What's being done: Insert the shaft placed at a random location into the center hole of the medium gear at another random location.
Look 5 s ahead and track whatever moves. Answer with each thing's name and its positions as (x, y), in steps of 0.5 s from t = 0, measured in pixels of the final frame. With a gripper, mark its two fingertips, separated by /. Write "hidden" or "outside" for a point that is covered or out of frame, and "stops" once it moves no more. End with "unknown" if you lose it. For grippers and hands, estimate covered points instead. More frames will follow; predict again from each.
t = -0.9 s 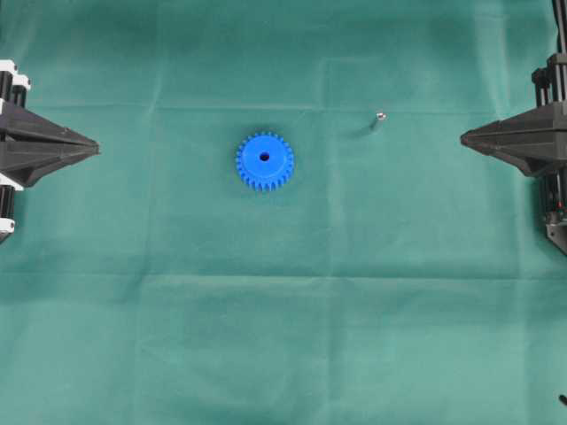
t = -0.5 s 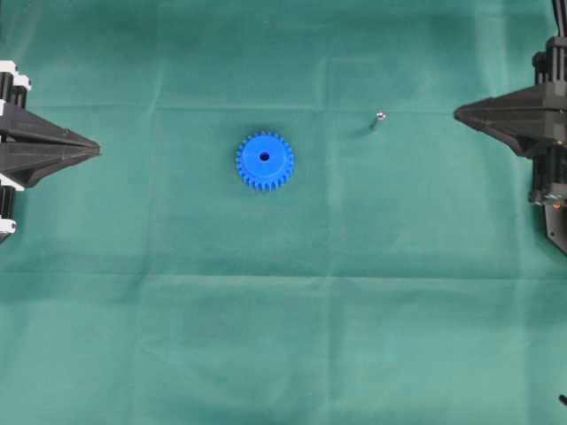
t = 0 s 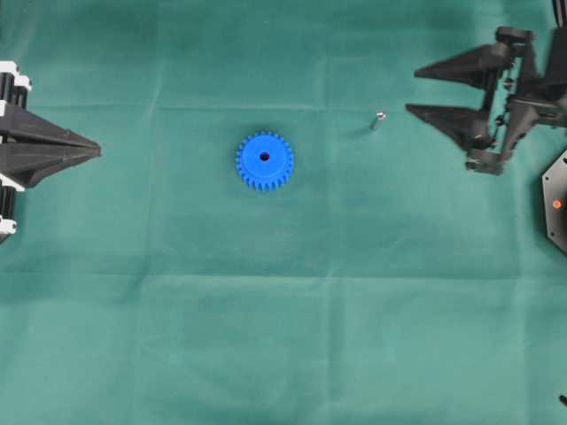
small metal shaft: (377, 121) (377, 121) (377, 121) (377, 121) (378, 120) (380, 111) (362, 111) (303, 129) (266, 141) (265, 148) (265, 153)
right gripper: (414, 73)/(405, 106) (397, 84)/(385, 118) (382, 92)/(368, 127) (378, 100)/(370, 117) (376, 101)/(372, 111) (380, 91)/(376, 101) (362, 91)/(358, 101) (298, 108)/(295, 120) (258, 121)/(256, 133) (257, 129)/(254, 141) (256, 135)/(253, 147)

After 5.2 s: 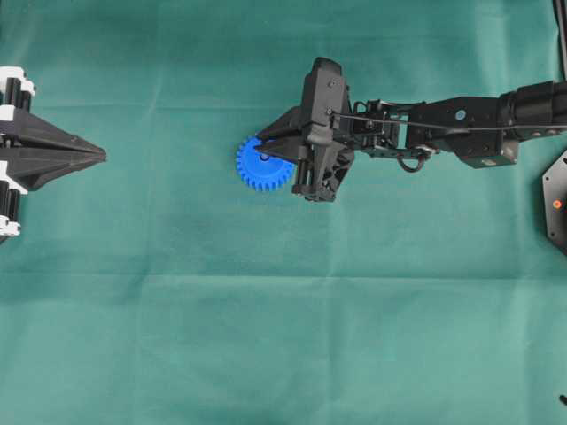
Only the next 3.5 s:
right gripper: (256, 135)/(253, 148) (257, 143)/(254, 155) (257, 147)/(255, 158) (257, 147)/(255, 158) (257, 145)/(255, 161) (259, 135)/(253, 173) (272, 125)/(266, 165) (290, 121)/(283, 162)

